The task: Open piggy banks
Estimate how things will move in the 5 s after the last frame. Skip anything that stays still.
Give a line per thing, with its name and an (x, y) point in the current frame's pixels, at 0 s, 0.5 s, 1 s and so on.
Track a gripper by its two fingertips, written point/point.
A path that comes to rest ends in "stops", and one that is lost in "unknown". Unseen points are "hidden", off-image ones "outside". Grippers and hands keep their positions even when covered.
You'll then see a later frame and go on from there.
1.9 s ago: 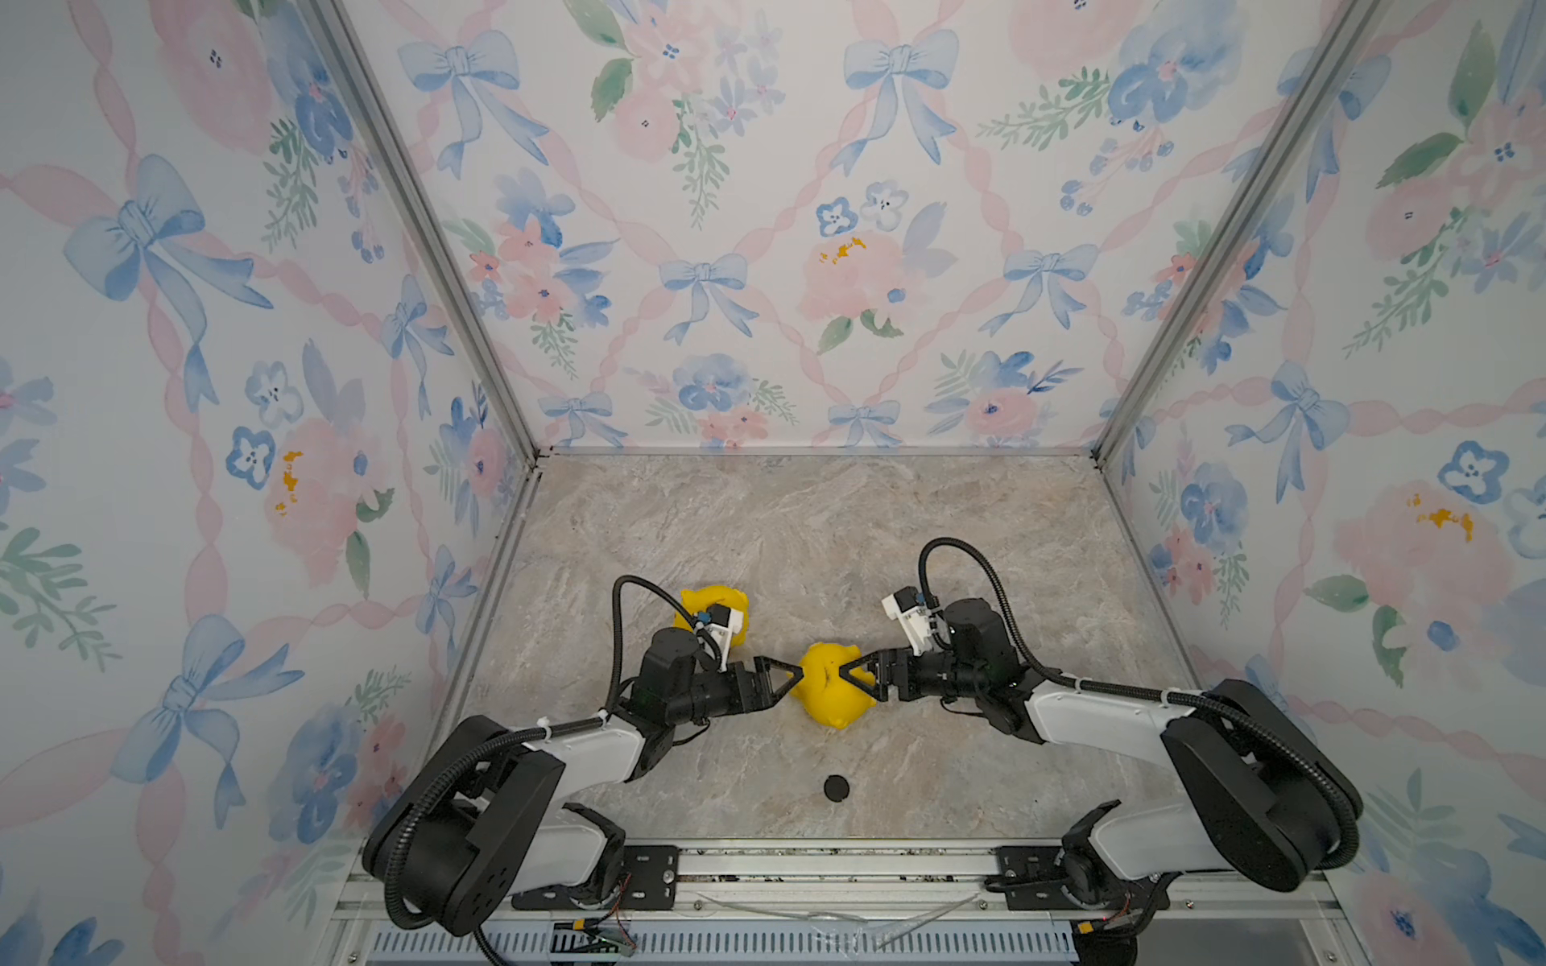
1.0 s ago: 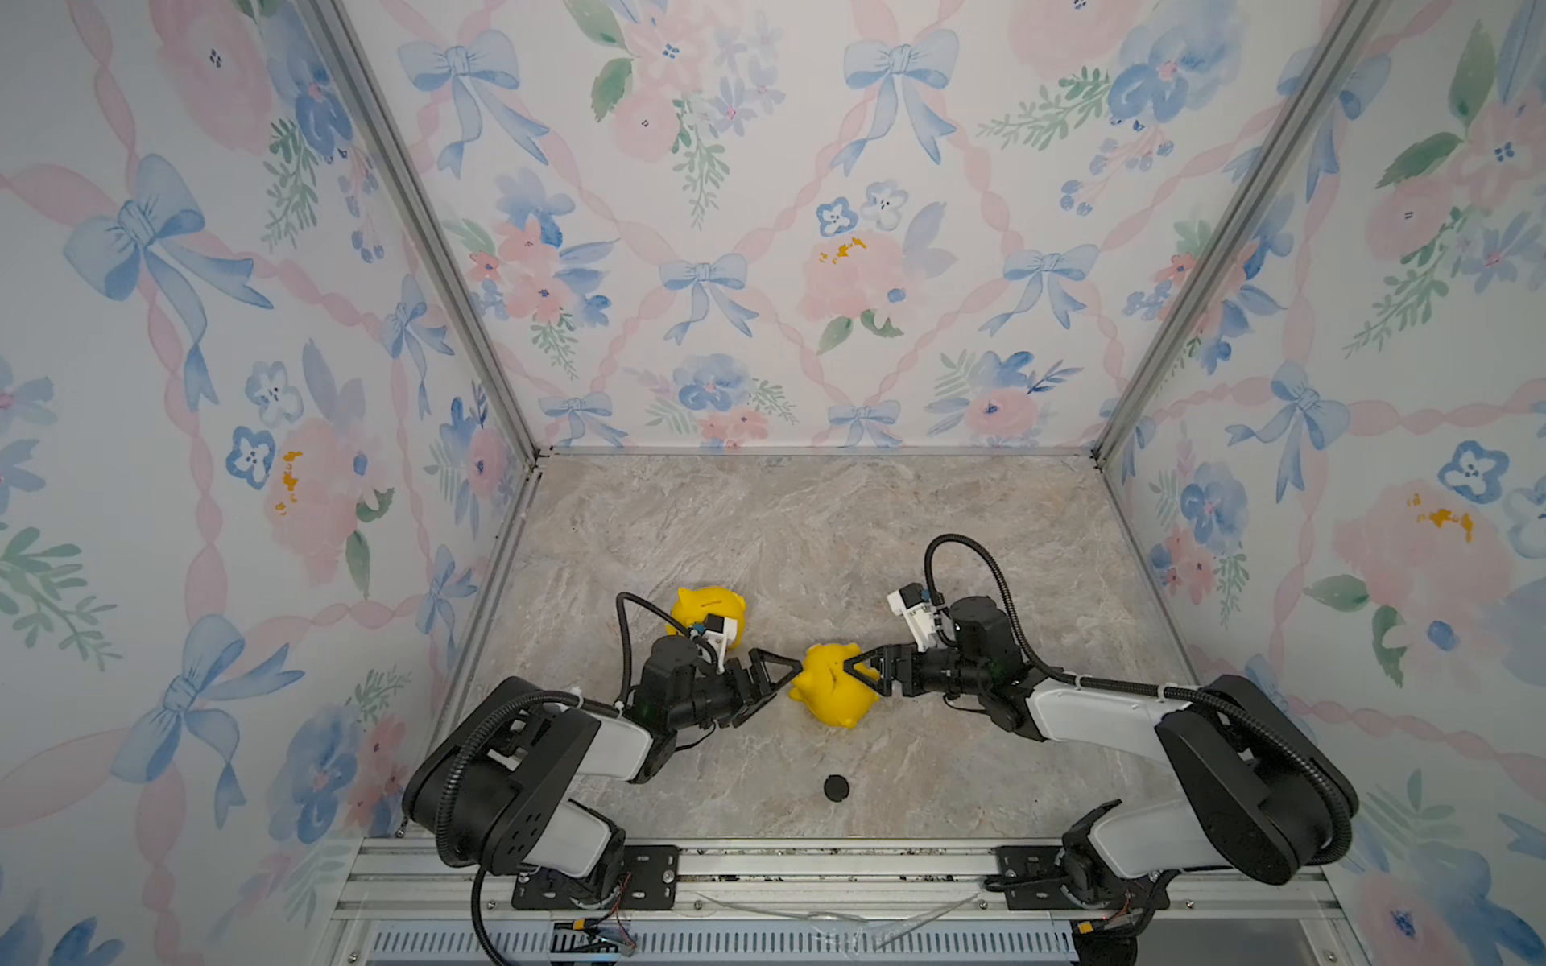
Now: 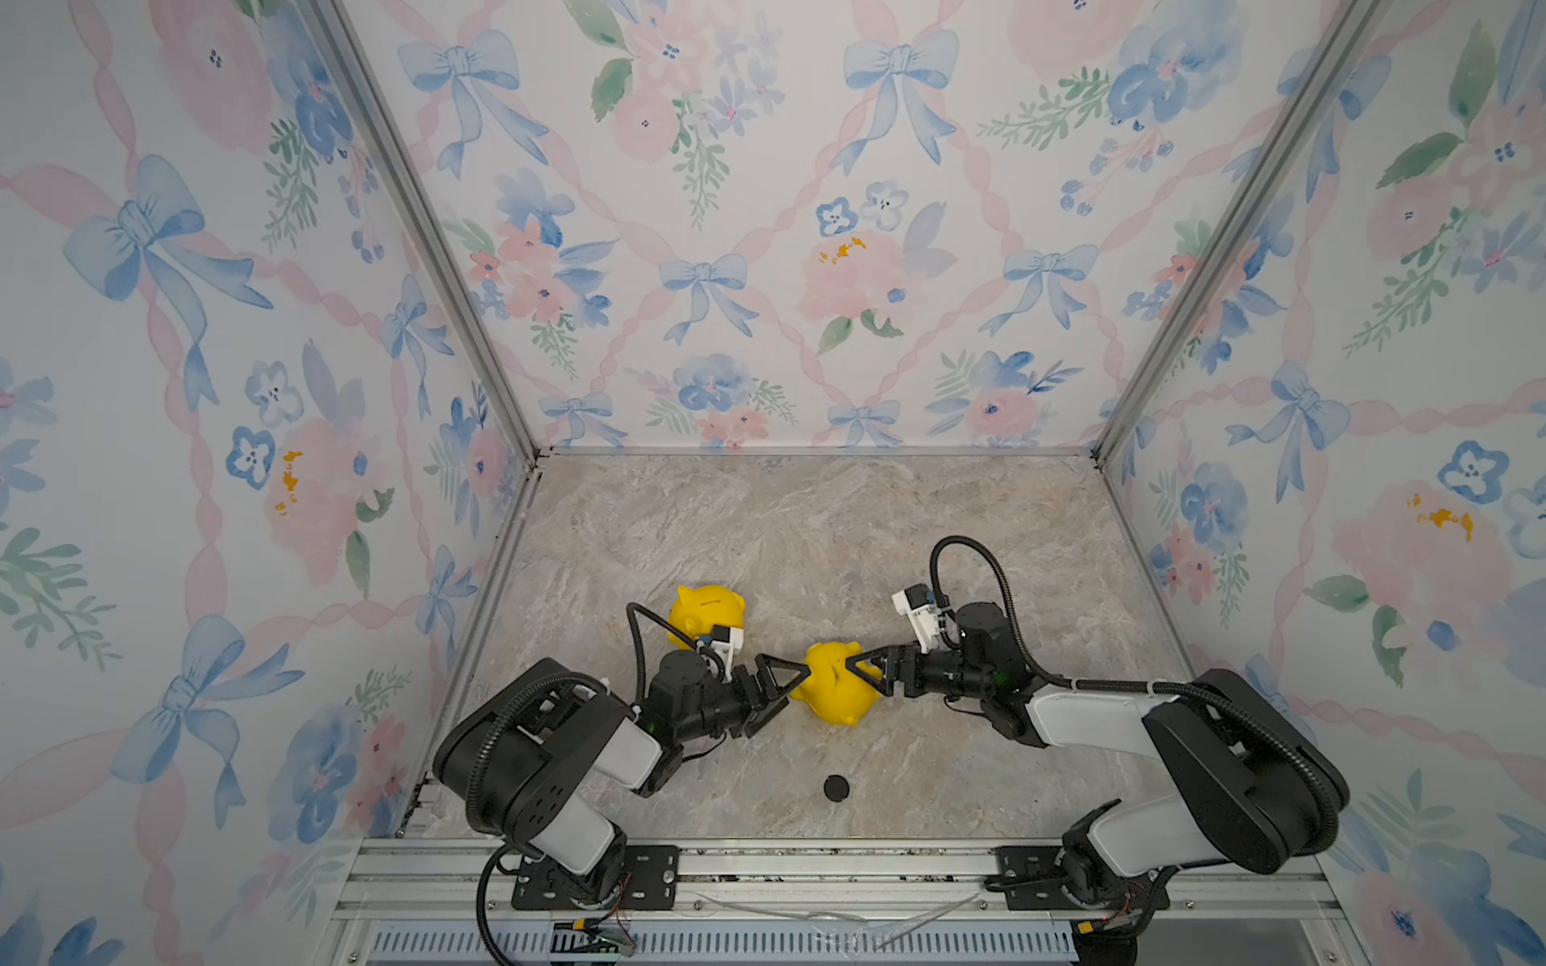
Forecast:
yellow piggy bank: (838, 683) (838, 681) (838, 681) (838, 681) (838, 681) (838, 681) (838, 681) (841, 676) (837, 661) (814, 640) (793, 658)
robot's left gripper: (788, 701)/(809, 673) (791, 709)/(809, 680) (793, 703)/(808, 672) (799, 703)/(813, 671) (802, 701)/(816, 671) (802, 696)/(816, 667) (802, 694)/(814, 666) (803, 691)/(817, 666) (805, 659)/(825, 643) (766, 629)/(806, 619) (730, 634)/(781, 637)
robot's right gripper: (849, 664)/(873, 660) (849, 662)/(873, 658) (850, 662)/(873, 658) (850, 662)/(873, 658) (849, 662)/(872, 658) (850, 663)/(872, 659) (850, 663)/(872, 659) (855, 664)/(879, 662) (886, 643)/(913, 641) (908, 637)/(935, 636) (902, 641)/(927, 641)

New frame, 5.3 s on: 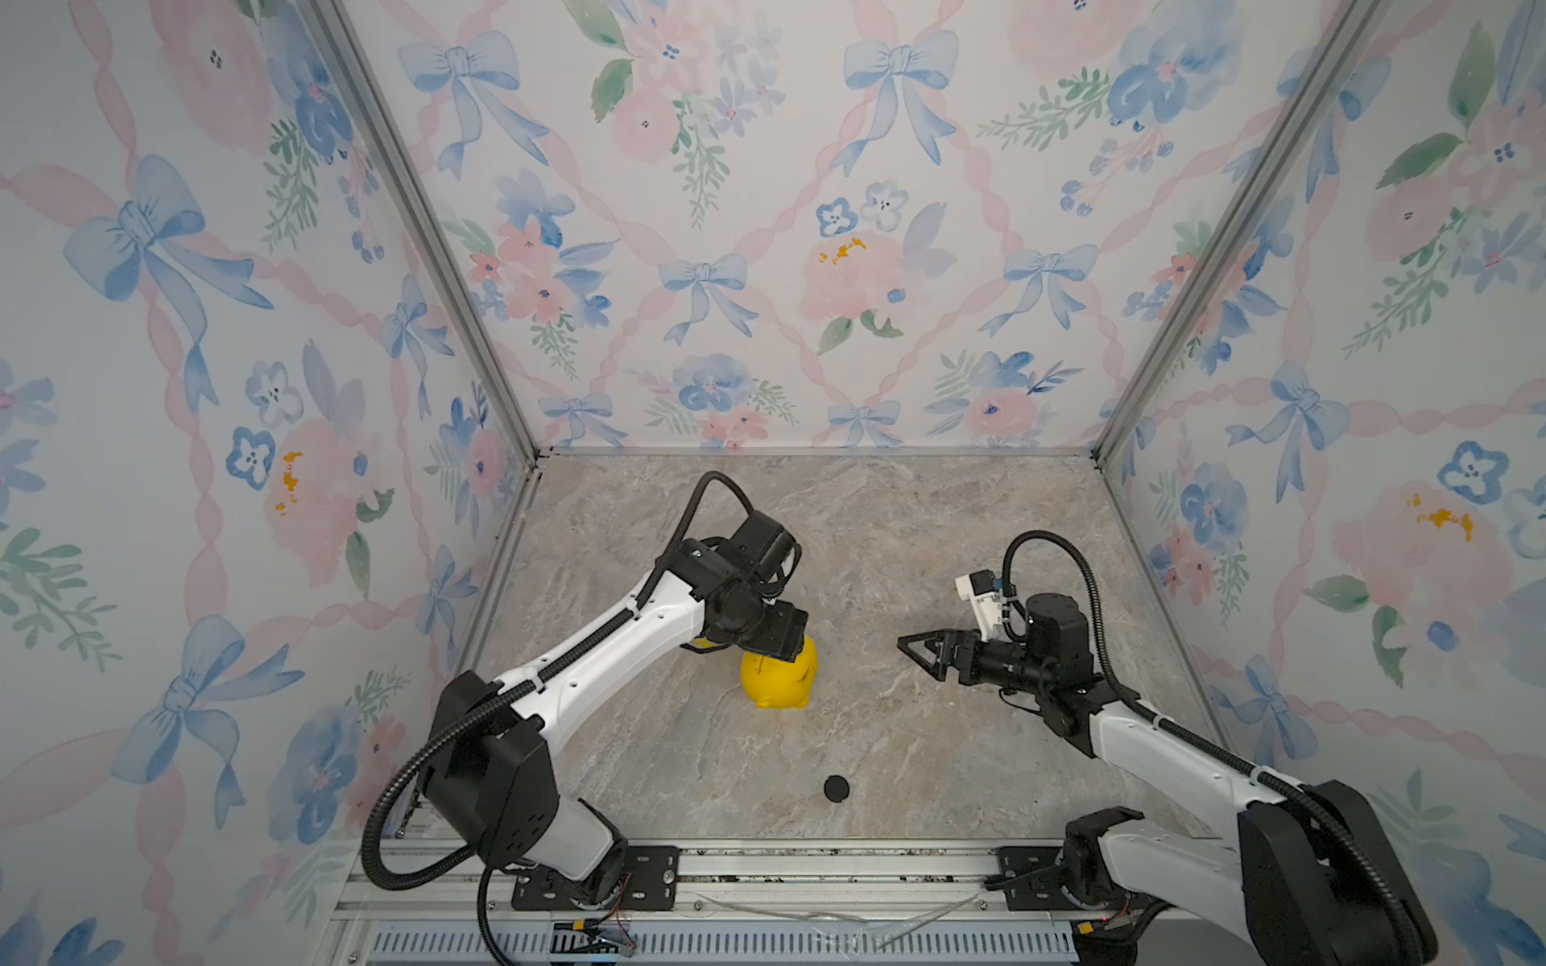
yellow piggy bank: (780, 669) (797, 634) (813, 598) (826, 570) stops
black round plug: (836, 787) (836, 787) (836, 787) (836, 787) (836, 787) (836, 787) (836, 787) (836, 787) (838, 785) (844, 769) (882, 667)
robot's left gripper: (748, 634)/(800, 647) (805, 568)/(851, 589) (802, 540)/(849, 560) (804, 530)/(859, 552) (747, 528)/(809, 547) (710, 549)/(771, 567) (713, 549)/(773, 566) (705, 557)/(764, 572) (702, 559)/(759, 573) stops
robot's right gripper: (900, 641)/(925, 641) (911, 640)/(941, 640) (908, 652)/(939, 650) (866, 704)/(899, 678) (839, 816)/(860, 762) (820, 818)/(840, 772) (829, 800)/(846, 769) (824, 791)/(836, 768) (833, 794)/(847, 765) (835, 786)/(846, 766) (875, 668)/(892, 658)

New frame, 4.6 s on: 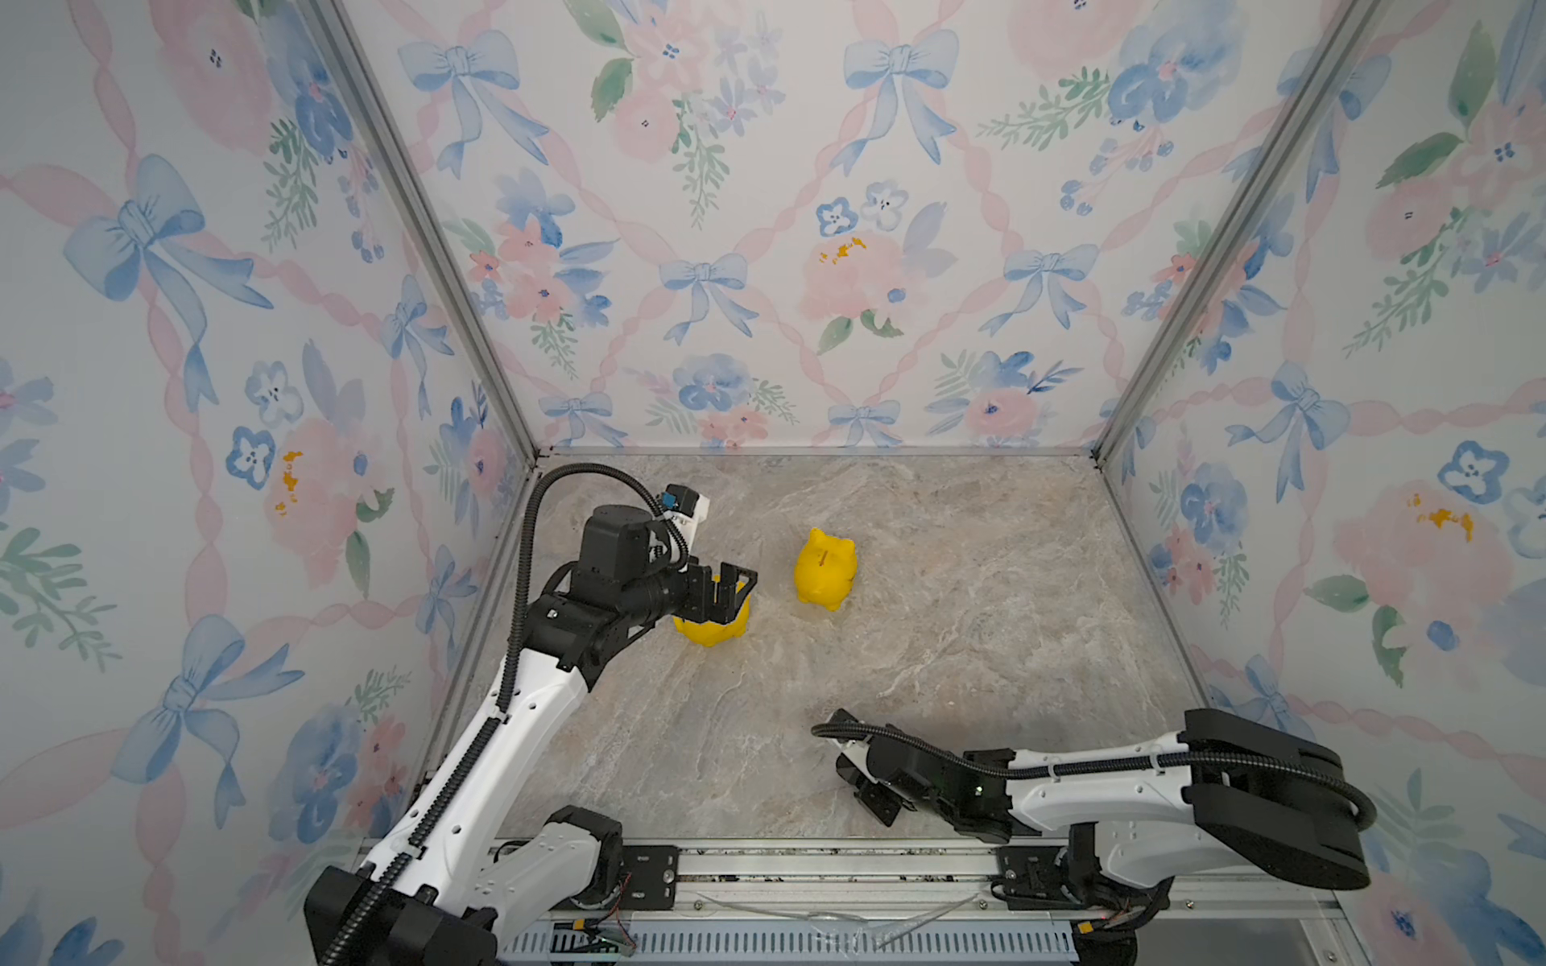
yellow piggy bank: (713, 611) (713, 611) (713, 611) (713, 611) (713, 611) (735, 630) (759, 646) stops
black round plug: (846, 766) (880, 653) (874, 601) stops
robot's left gripper: (698, 562)/(755, 576) (693, 562)/(749, 575) (685, 569)/(741, 579) (663, 588)/(721, 584) (677, 565)/(729, 554) (707, 592)/(757, 582) (735, 628)/(788, 626) (744, 618)/(801, 634) (737, 632)/(795, 657) stops
robot's right gripper: (841, 771)/(853, 752) (879, 642)/(896, 635) (866, 598)/(887, 590) (878, 605)/(913, 592) (857, 632)/(895, 605) (873, 636)/(912, 607) (875, 639)/(913, 610) (871, 647)/(908, 618) stops

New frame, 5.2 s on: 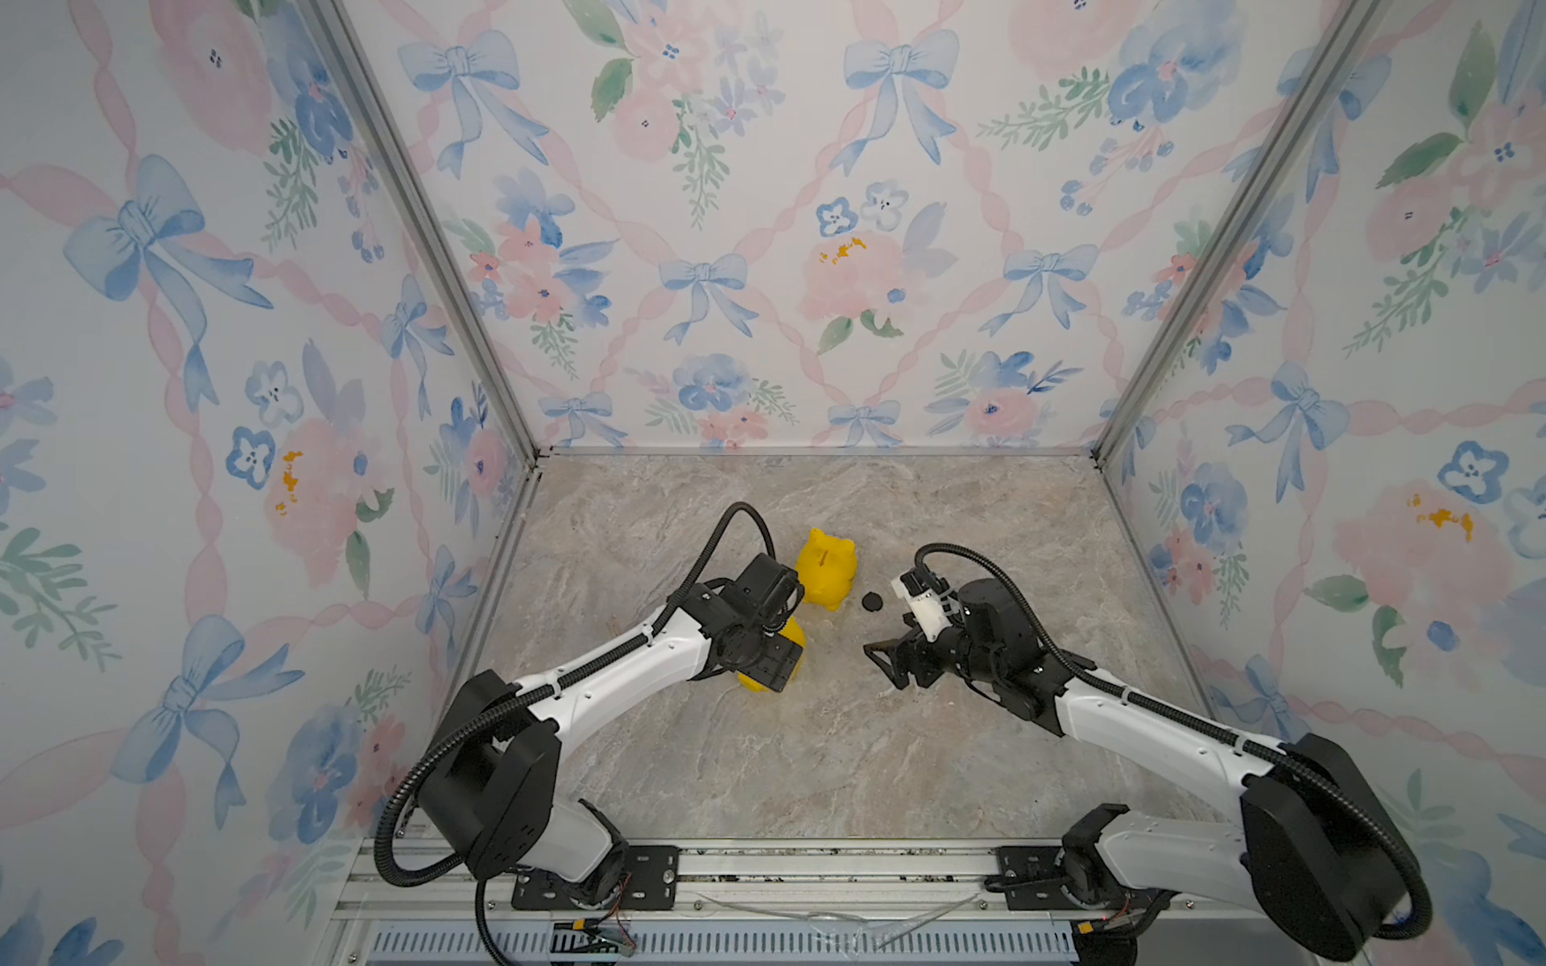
yellow piggy bank: (768, 654) (788, 662) (817, 670) (820, 671) (802, 669) (800, 669) (798, 671) stops
robot's left gripper: (738, 641)/(787, 667) (757, 644)/(804, 669) (796, 676)/(839, 690) (767, 670)/(813, 672) (752, 669)/(800, 670) (750, 671)/(799, 671) (743, 650)/(793, 650) (742, 663)/(791, 658) stops
robot's right gripper: (865, 650)/(902, 620) (864, 650)/(900, 620) (873, 645)/(909, 616) (869, 650)/(902, 622) (862, 655)/(895, 628) (850, 663)/(881, 637) (849, 666)/(884, 645) (829, 682)/(864, 657) (821, 714)/(853, 682) (848, 693)/(883, 667) (828, 680)/(860, 652)

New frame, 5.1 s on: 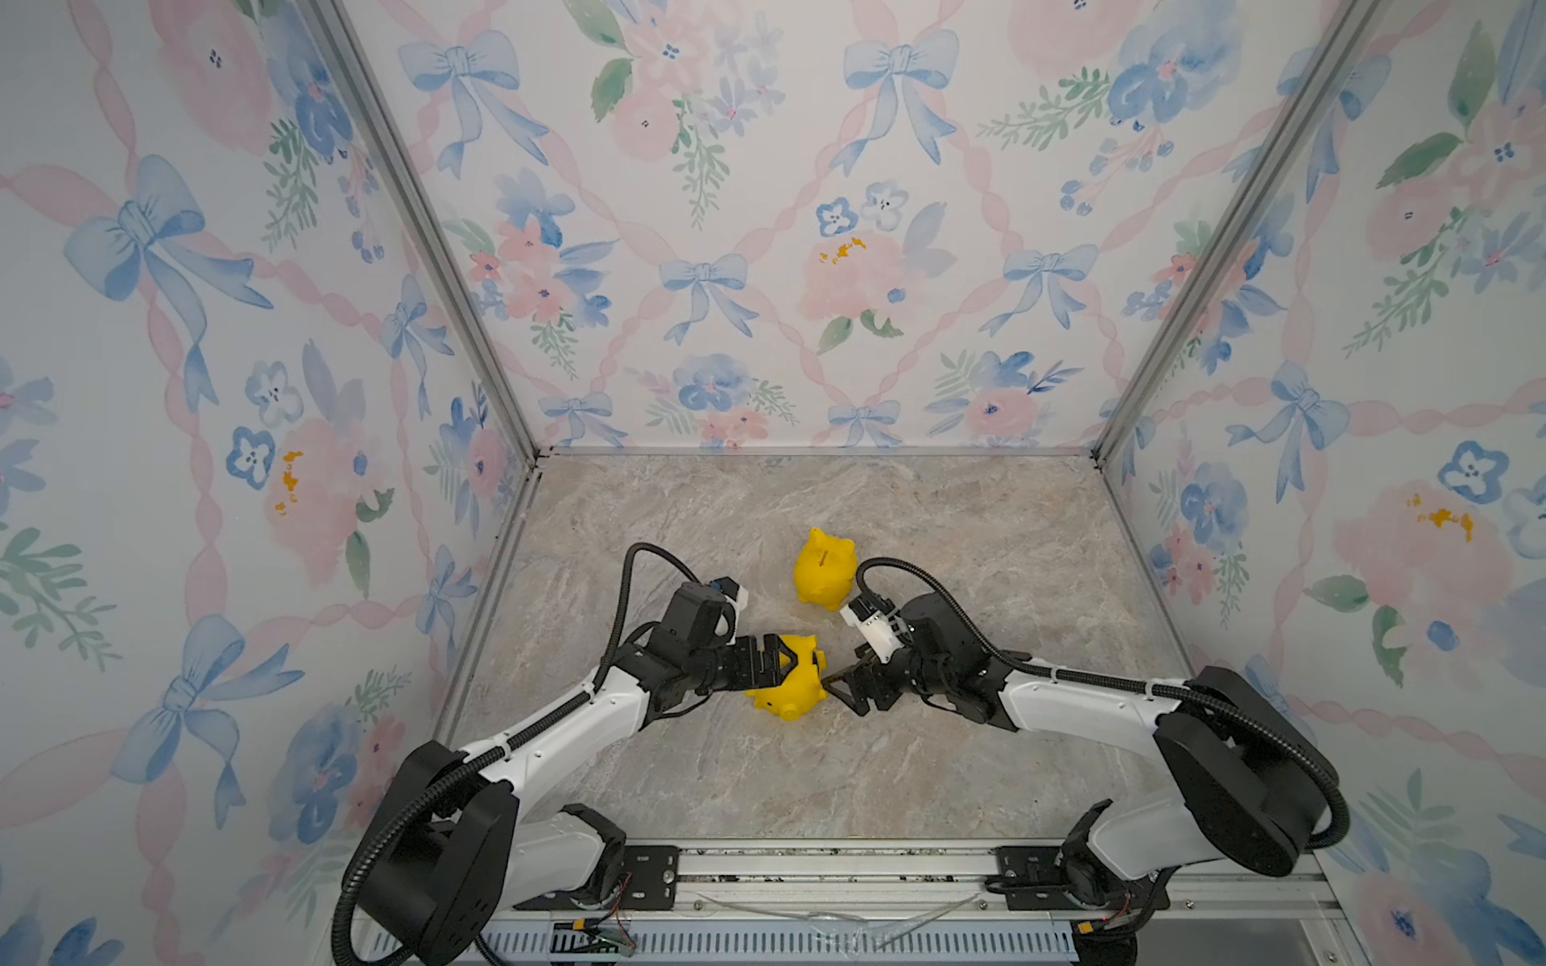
robot's left gripper: (745, 666)/(796, 660) (745, 664)/(794, 658) (743, 669)/(785, 660) (738, 671)/(776, 660) (724, 646)/(771, 637) (746, 606)/(790, 602) (751, 641)/(795, 639) stops
robot's right gripper: (824, 684)/(855, 655) (819, 689)/(850, 659) (837, 677)/(858, 659) (825, 676)/(840, 663) (818, 678)/(833, 665) (816, 679)/(831, 666) (816, 674)/(833, 663) (817, 668)/(833, 657) (818, 669)/(830, 658) (805, 677)/(816, 668) (801, 680)/(810, 673)

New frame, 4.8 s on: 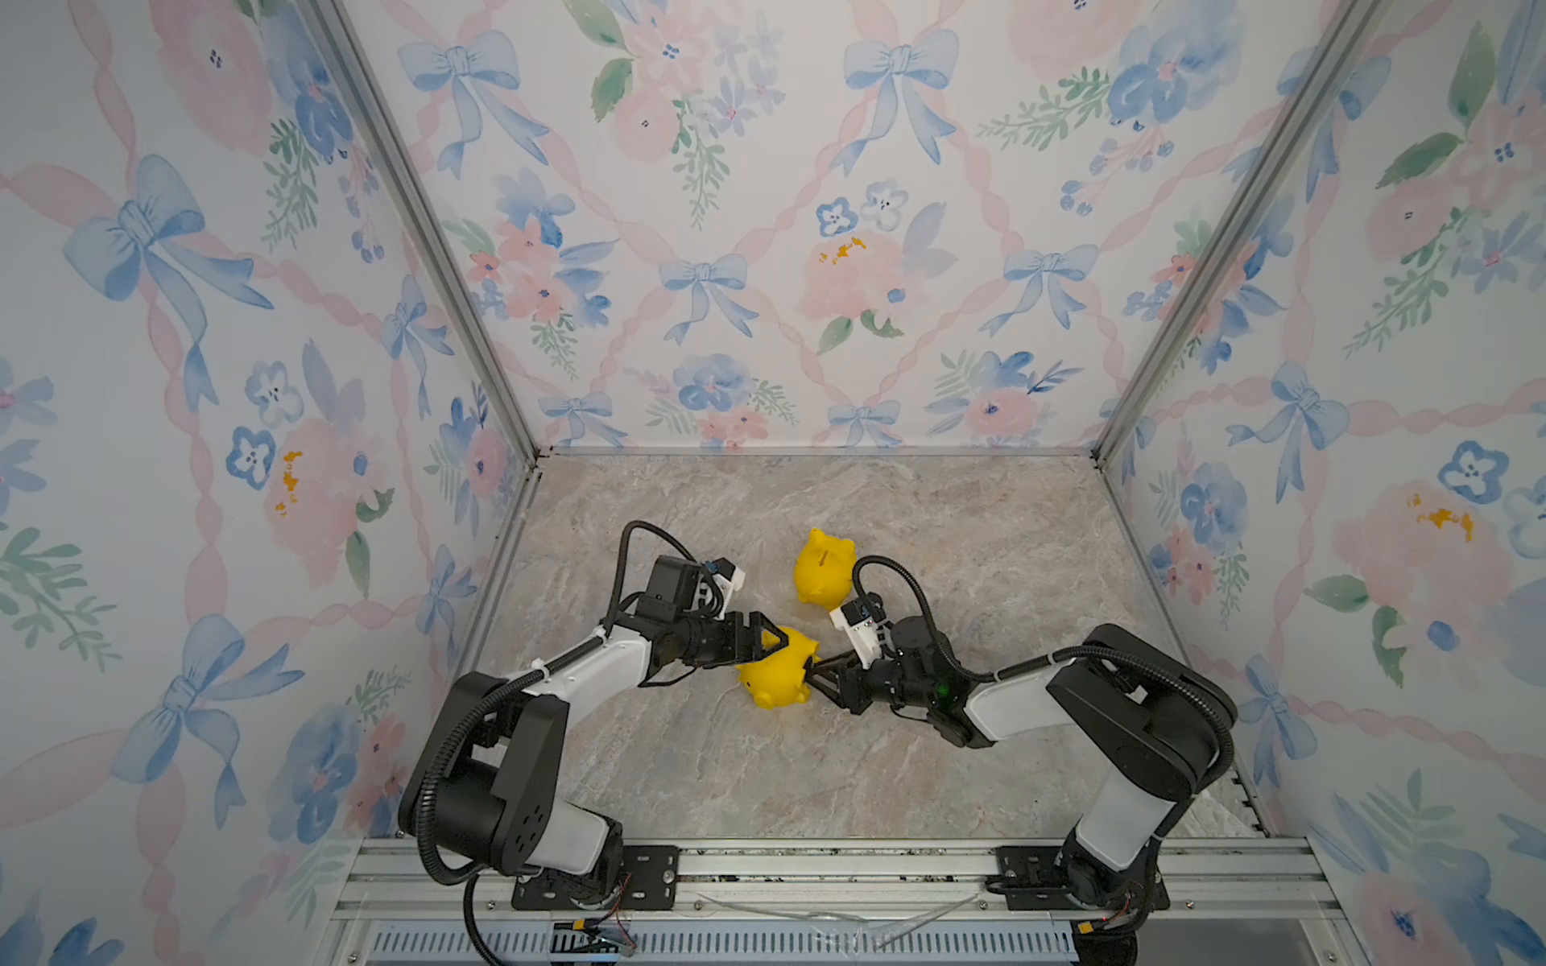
yellow piggy bank: (775, 667) (765, 684) (754, 700) (756, 698) (757, 698) (759, 697) (768, 691) stops
robot's left gripper: (751, 650)/(787, 643) (747, 656)/(785, 648) (737, 658)/(780, 646) (709, 686)/(756, 667) (715, 708)/(760, 685) (725, 707)/(766, 684) (732, 697)/(769, 677) stops
robot's right gripper: (803, 677)/(813, 670) (796, 681)/(804, 673) (792, 680)/(802, 670) (791, 685)/(805, 669) (783, 710)/(795, 690) (775, 744)/(783, 721) (799, 726)/(808, 707) (800, 703)/(807, 692) (792, 698)/(798, 691) (789, 690)/(795, 684) (787, 687)/(787, 686)

